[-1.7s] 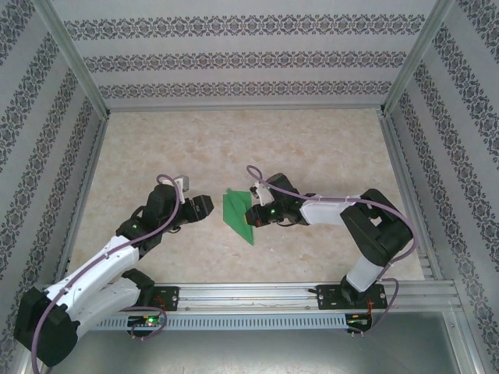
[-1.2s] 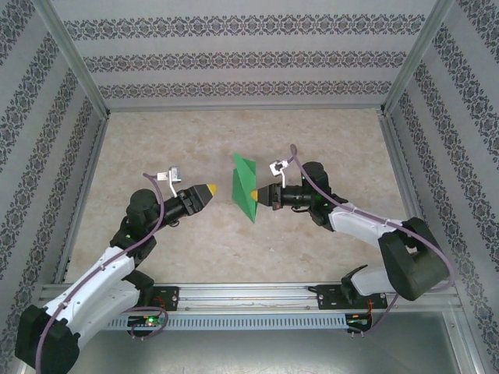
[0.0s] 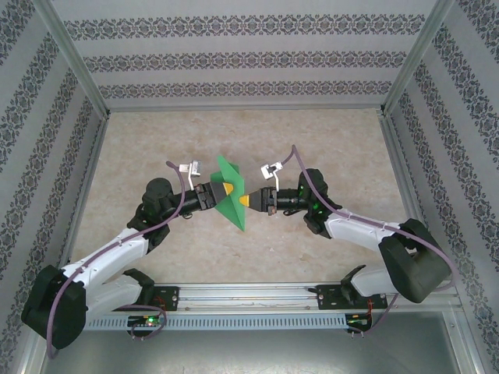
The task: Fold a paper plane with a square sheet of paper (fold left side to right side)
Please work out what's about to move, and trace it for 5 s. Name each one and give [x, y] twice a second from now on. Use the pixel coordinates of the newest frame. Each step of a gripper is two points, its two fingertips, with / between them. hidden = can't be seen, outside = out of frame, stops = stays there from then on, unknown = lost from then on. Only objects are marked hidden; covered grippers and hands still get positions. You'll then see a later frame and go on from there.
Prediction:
green paper sheet: [231, 192] [230, 190] [232, 189] [237, 191] [242, 193] [245, 197] [248, 201] [250, 206] [251, 210] stops
robot's left gripper: [230, 188]/[233, 187] [230, 187]/[230, 187] [230, 185]/[230, 185] [236, 187]/[236, 187] [240, 189]/[241, 189] [237, 189]/[240, 188] [201, 192]/[211, 192] [165, 204]/[180, 201] [163, 206]/[178, 203] [176, 209]/[192, 206] [212, 210]/[224, 206]
robot's right gripper: [240, 200]/[240, 200] [239, 199]/[239, 199] [256, 190]/[258, 188] [245, 207]/[250, 207] [246, 200]/[249, 200] [250, 199]/[250, 199] [255, 199]/[255, 199] [256, 204]/[256, 204] [247, 221]/[251, 216] [249, 215]/[269, 205] [281, 205]/[308, 205]

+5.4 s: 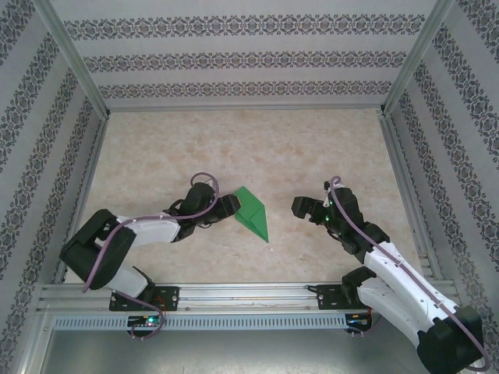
green paper sheet: [251, 211] [249, 213] [246, 217] [241, 223] [242, 226] [242, 228] [243, 228] [245, 227] [247, 227] stops
robot's left gripper: [228, 209]/[238, 204] [239, 201]/[239, 201] [236, 199]/[236, 199] [235, 212]/[235, 212] [233, 213]/[233, 213] [233, 215]/[233, 215] [222, 214]/[228, 215] [232, 227]/[240, 232] [251, 233]/[260, 242] [246, 234]/[254, 243] [248, 237]/[249, 239]
robot's right gripper: [296, 202]/[320, 207] [296, 204]/[317, 210] [279, 208]/[293, 211] [250, 221]/[257, 219] [247, 217]/[250, 216] [248, 211]/[250, 211] [253, 210]/[253, 210] [260, 209]/[260, 209] [261, 211]/[261, 211] stops

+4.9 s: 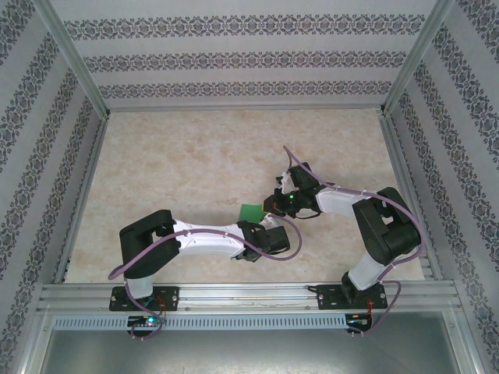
green paper sheet: [249, 228] [252, 227] [256, 225] [257, 223] [260, 220] [264, 218] stops
robot's left gripper: [247, 236]/[250, 239] [248, 240]/[248, 240] [255, 237]/[255, 237] [258, 235]/[258, 235] [259, 231]/[259, 231] [262, 229]/[262, 229] [263, 230]/[263, 230] [264, 229]/[264, 229] [264, 230]/[264, 230] [263, 228]/[267, 227] [256, 223]/[261, 222]
robot's right gripper: [262, 211]/[262, 211] [284, 201]/[290, 205] [294, 206]/[303, 210] [287, 209]/[295, 213] [275, 208]/[282, 213] [269, 207]/[277, 212] [267, 208]/[274, 212] [265, 210]/[272, 214] stops

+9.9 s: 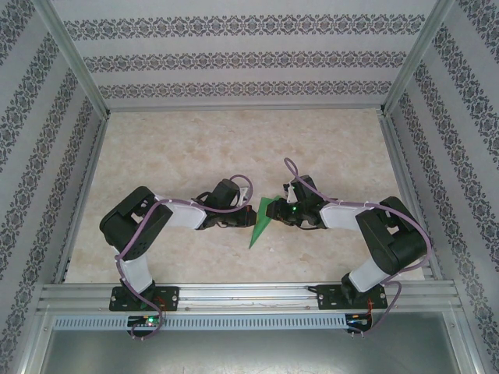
robot's left gripper: [256, 220]/[257, 220] [257, 219]/[258, 219] [258, 219]/[258, 220] [258, 220]/[258, 220] [258, 220]/[258, 220] [257, 219]/[257, 219] [257, 219]/[257, 219] [257, 219]/[257, 219] [250, 217]/[253, 217] [248, 211]/[251, 211] [259, 224]/[261, 224]

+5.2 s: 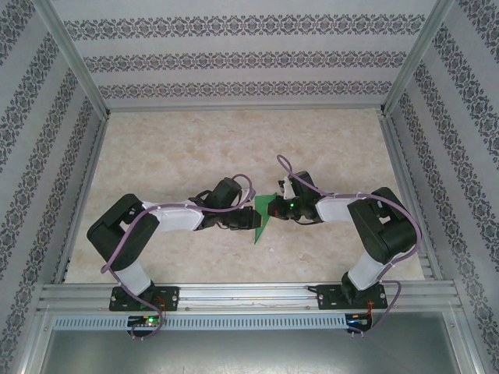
green paper sheet: [264, 213] [262, 212] [261, 214] [261, 216] [261, 216] [259, 217] [256, 218] stops
robot's left gripper: [259, 224]/[262, 224] [263, 221]/[265, 221] [263, 224]/[265, 224] [260, 230]/[262, 230] [259, 231]/[260, 231] [258, 232]/[258, 232] [253, 234]/[253, 234] stops
robot's right gripper: [267, 212]/[267, 212] [267, 213]/[267, 213] [266, 213]/[266, 213] [265, 214]/[265, 214] [265, 213]/[265, 213] [272, 205]/[272, 205] [264, 213]/[264, 213] [256, 211]/[256, 211] [255, 209]/[255, 209] [256, 208]/[256, 208] [266, 190]/[266, 190]

